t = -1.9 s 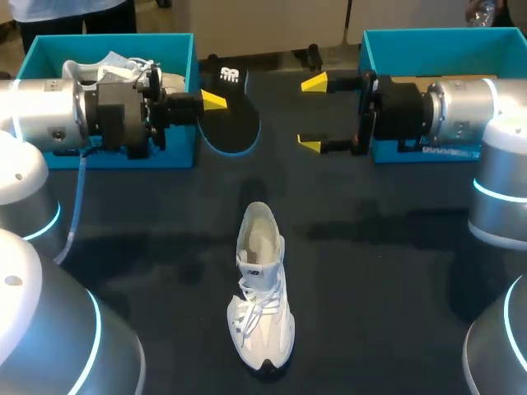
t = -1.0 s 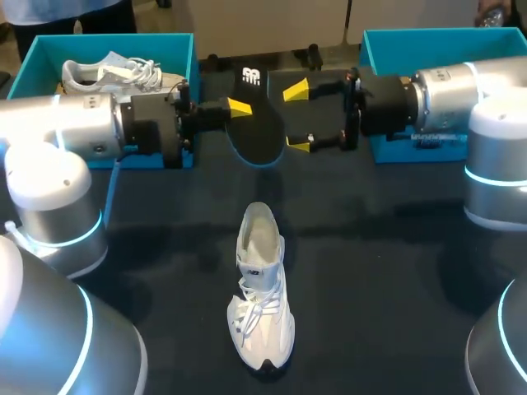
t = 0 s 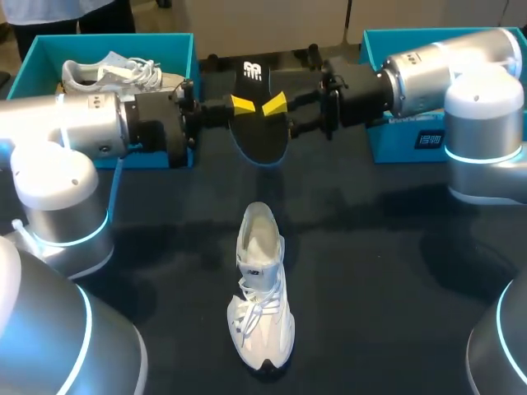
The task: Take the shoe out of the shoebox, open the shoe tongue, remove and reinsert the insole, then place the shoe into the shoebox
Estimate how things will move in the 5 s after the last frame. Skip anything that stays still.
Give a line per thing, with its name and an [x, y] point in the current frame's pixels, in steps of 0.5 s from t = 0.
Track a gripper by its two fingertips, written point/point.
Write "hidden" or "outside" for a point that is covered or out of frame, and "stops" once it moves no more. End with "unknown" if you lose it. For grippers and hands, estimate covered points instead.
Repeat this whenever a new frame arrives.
black insole with white logo: [259, 113] [259, 113] [258, 113] [257, 113] [260, 115] [269, 119] [272, 120] [275, 126] [278, 133] [281, 140] [292, 145]
robot's left gripper: [253, 109]/[253, 111] [254, 108]/[254, 110] [254, 108]/[254, 110] [252, 109]/[252, 111] [254, 112]/[254, 114] [237, 101]/[233, 130] [224, 95]/[216, 137] [211, 108]/[197, 155] [212, 128]/[192, 173] [200, 136]/[176, 180] [200, 144]/[178, 187]
robot's right gripper: [264, 114]/[267, 129] [258, 115]/[261, 131] [254, 119]/[257, 131] [256, 121]/[257, 128] [258, 124]/[258, 126] [269, 127]/[269, 129] [272, 129]/[272, 131] [279, 132]/[280, 134] [282, 142]/[282, 143] [282, 156]/[282, 157] [285, 153]/[285, 154]

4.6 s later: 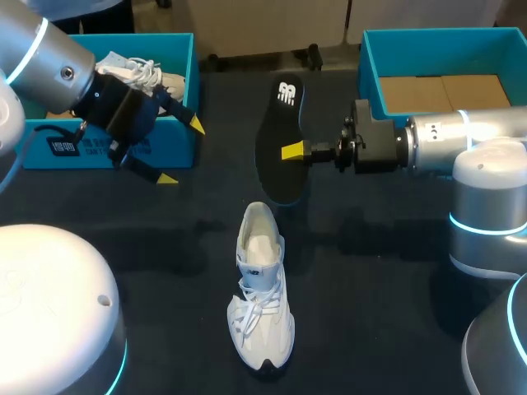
black insole with white logo: [282, 142] [294, 146] [307, 151] [298, 154] [289, 158] [278, 158] [271, 159] [270, 162] [269, 166] [270, 173] [271, 184]
robot's left gripper: [200, 136]/[176, 179] [204, 150]/[184, 193] [213, 177]/[204, 220] [210, 198]/[199, 239] [215, 207]/[205, 247] [220, 217]/[214, 254] [225, 218]/[220, 254] [226, 222]/[222, 258] stops
robot's right gripper: [282, 156]/[282, 157] [289, 155]/[289, 155] [304, 171]/[304, 171] [296, 177]/[296, 177] [285, 180]/[285, 180] [273, 184]/[273, 184] [269, 187]/[269, 187] [266, 190]/[266, 190] [266, 194]/[266, 194] [265, 202]/[265, 201] [268, 215]/[268, 214]

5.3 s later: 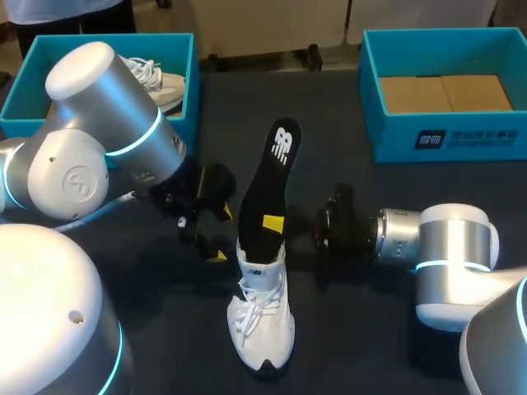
black insole with white logo: [267, 192] [264, 199] [261, 207] [260, 208] [260, 207] [260, 209] [261, 214] [262, 220] [263, 233] [261, 241] [260, 242]
robot's right gripper: [263, 221]/[263, 220] [262, 232]/[263, 232] [260, 241]/[260, 240] [256, 239]/[256, 238] [254, 236]/[254, 233] [251, 223]/[251, 220] [250, 209]/[251, 206] [251, 212]/[251, 211] [252, 234]/[253, 233] [249, 242]/[250, 240] [245, 224]/[247, 221]

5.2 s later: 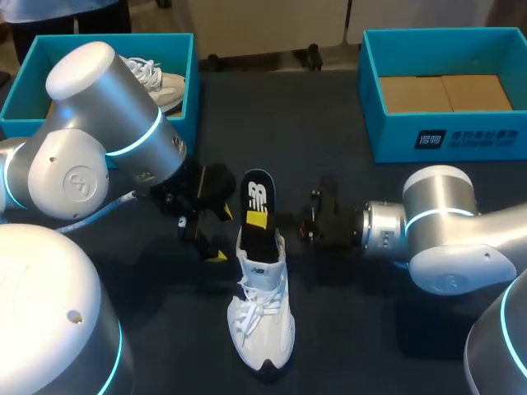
black insole with white logo: [260, 242] [260, 252] [260, 263] [260, 264] [261, 268] [262, 278] [261, 276] [261, 279] [260, 289] [261, 284] [261, 283]
robot's left gripper: [227, 222]/[223, 258] [227, 222]/[223, 258] [227, 222]/[223, 258] [227, 222]/[223, 258] [227, 222]/[223, 258] [227, 222]/[223, 258] [227, 222]/[223, 258] [227, 222]/[223, 258] [227, 222]/[223, 258] [225, 217]/[220, 253] [210, 210]/[200, 247]
robot's right gripper: [246, 217]/[247, 216] [248, 233]/[248, 232] [244, 242]/[245, 240] [242, 227]/[244, 222] [246, 225]/[247, 225] [246, 242]/[246, 242] [244, 235]/[247, 230] [245, 226]/[246, 225] [244, 243]/[245, 241] [240, 230]/[244, 223] [248, 220]/[253, 213]

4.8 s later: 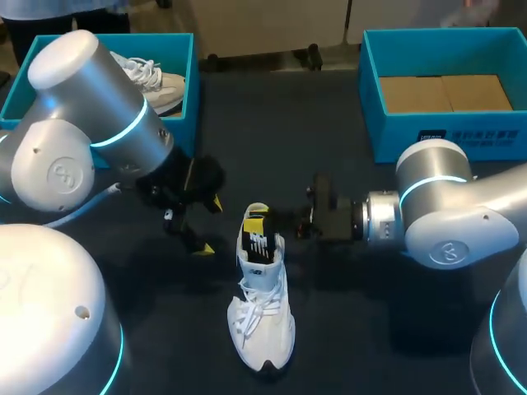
robot's left gripper: [217, 214]/[211, 251] [199, 202]/[190, 238] [181, 194]/[175, 231] [162, 186]/[152, 222] [150, 181]/[141, 216] [132, 163]/[118, 196] [130, 163]/[112, 196] [89, 139]/[61, 171] stops
robot's right gripper: [243, 226]/[247, 219] [253, 211]/[258, 205] [272, 196]/[277, 194] [299, 177]/[304, 180] [308, 164]/[308, 164] [307, 161]/[307, 161] [306, 163]/[306, 163] [271, 179]/[271, 179] [253, 180]/[253, 180] [241, 208]/[241, 208] [257, 218]/[257, 218]

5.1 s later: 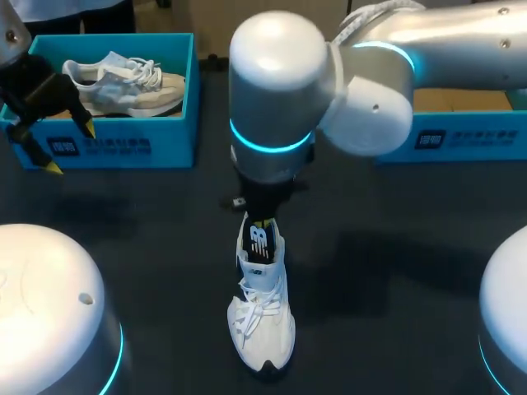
robot's right gripper: [260, 224]/[260, 224] [265, 238]/[265, 238] [272, 241]/[272, 241] [273, 255]/[273, 255] [270, 259]/[270, 259] [274, 259]/[274, 259] [267, 255]/[267, 255] [269, 233]/[269, 233] [260, 243]/[260, 243] [265, 256]/[265, 256] [261, 238]/[261, 238]

